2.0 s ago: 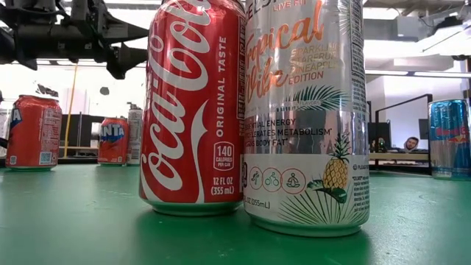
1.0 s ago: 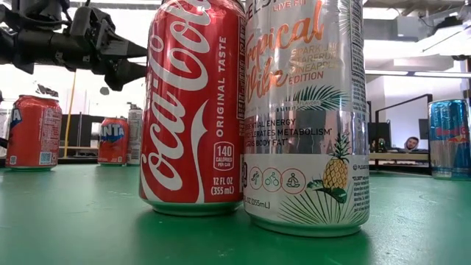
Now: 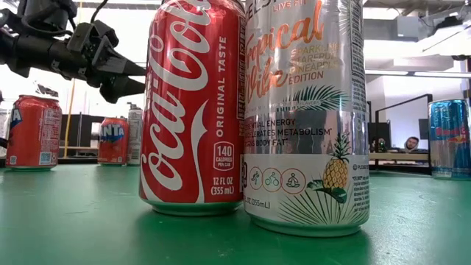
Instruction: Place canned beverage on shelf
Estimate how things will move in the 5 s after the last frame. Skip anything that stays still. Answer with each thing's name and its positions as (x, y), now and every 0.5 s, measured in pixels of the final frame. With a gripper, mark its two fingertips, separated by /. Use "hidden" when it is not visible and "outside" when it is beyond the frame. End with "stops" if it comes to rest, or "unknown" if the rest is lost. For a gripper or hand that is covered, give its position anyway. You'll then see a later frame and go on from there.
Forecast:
robot's left gripper: (152, 88)/(147, 74) (149, 97)/(147, 85) (140, 116)/(138, 107) (141, 113)/(137, 108) (145, 105)/(143, 98) (144, 108)/(142, 100) stops
robot's right gripper: outside outside outside outside outside outside outside outside outside outside/(468, 51) (382, 64)/(379, 70)

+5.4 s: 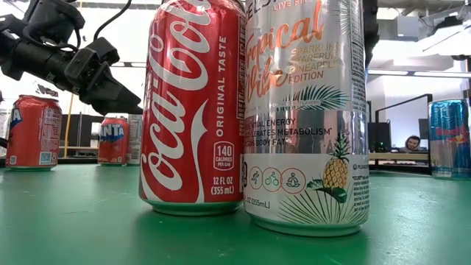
robot's right gripper: (360, 83)/(360, 85) (357, 98)/(355, 99) (352, 103)/(350, 104) (352, 100)/(350, 101) (358, 68)/(360, 74) (362, 94)/(363, 95) (349, 108)/(349, 108) (338, 118)/(338, 118) (334, 123)/(334, 123) (332, 123)/(332, 123) (326, 119)/(327, 119)

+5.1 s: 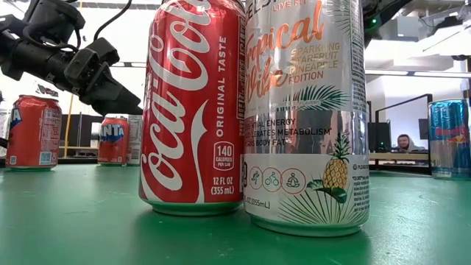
robot's left gripper: (143, 110)/(141, 102) (143, 110)/(141, 102) (132, 128)/(129, 122) (126, 135)/(122, 131) (126, 135)/(122, 131) (126, 135)/(122, 131) (126, 136)/(122, 131) (128, 133)/(120, 135) (143, 111)/(144, 96) (145, 66)/(157, 63) (140, 87)/(153, 91)
robot's right gripper: (325, 118)/(325, 118) (327, 119)/(327, 118) (351, 122)/(352, 122) (347, 120)/(347, 120) (341, 119)/(342, 119) (337, 117)/(338, 117) (359, 96)/(359, 96) (358, 56)/(358, 57) (355, 62)/(354, 62) (343, 59)/(342, 59) (353, 51)/(352, 52)

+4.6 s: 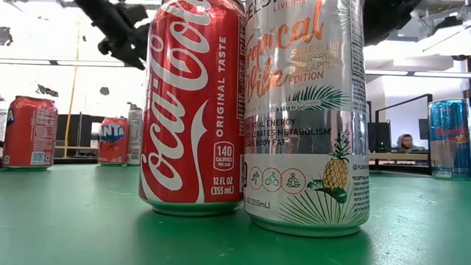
robot's left gripper: (145, 67)/(157, 68) (141, 90)/(153, 94) (141, 106)/(152, 108) (141, 106)/(153, 107) (132, 109)/(145, 111) (133, 115)/(146, 118) (135, 116)/(144, 117) (173, 85)/(178, 77) (205, 52)/(200, 40) (201, 74)/(186, 66) (204, 87)/(182, 76)
robot's right gripper: (341, 56)/(341, 56) (355, 49)/(354, 50) (359, 54)/(358, 54) (359, 55)/(358, 56) (359, 55)/(359, 56) (362, 59)/(362, 59) (363, 60)/(362, 60) (363, 60)/(362, 60) (363, 43)/(362, 43) stops

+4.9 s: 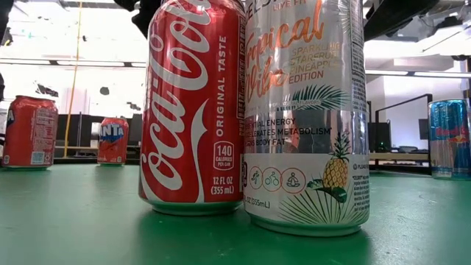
robot's left gripper: (203, 86)/(181, 77) (204, 88)/(182, 77) (198, 89)/(176, 78) (211, 56)/(199, 42) (195, 56)/(215, 35) (195, 62)/(215, 42) (198, 70)/(216, 53) (200, 71)/(215, 53) (200, 72)/(211, 57) (196, 74)/(207, 61) (193, 96)/(202, 87)
robot's right gripper: (361, 40)/(360, 41) (361, 40)/(360, 41) (363, 40)/(362, 41) (363, 40)/(362, 41) (363, 40)/(362, 41) (365, 40)/(364, 41) (366, 39)/(365, 40) (368, 38)/(367, 39) stops

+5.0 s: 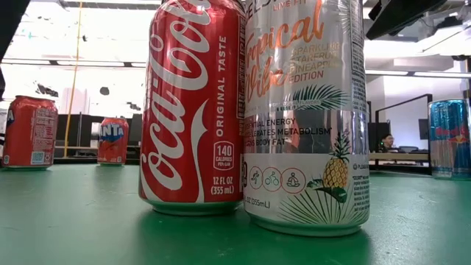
robot's left gripper: (193, 96)/(202, 87) (194, 92)/(187, 81) (194, 81)/(153, 77) (201, 81)/(159, 75) (206, 69)/(163, 61) (200, 32)/(210, 4) (186, 50)/(211, 27) (186, 50)/(212, 28) (188, 51)/(213, 31) (180, 68)/(204, 51) (177, 83)/(200, 67)
robot's right gripper: (371, 37)/(370, 38) (371, 37)/(369, 39) (372, 40)/(371, 41) (372, 40)/(371, 41) (373, 41)/(372, 42) (373, 41)/(372, 42) (374, 41)/(373, 42) (384, 36)/(382, 37) stops

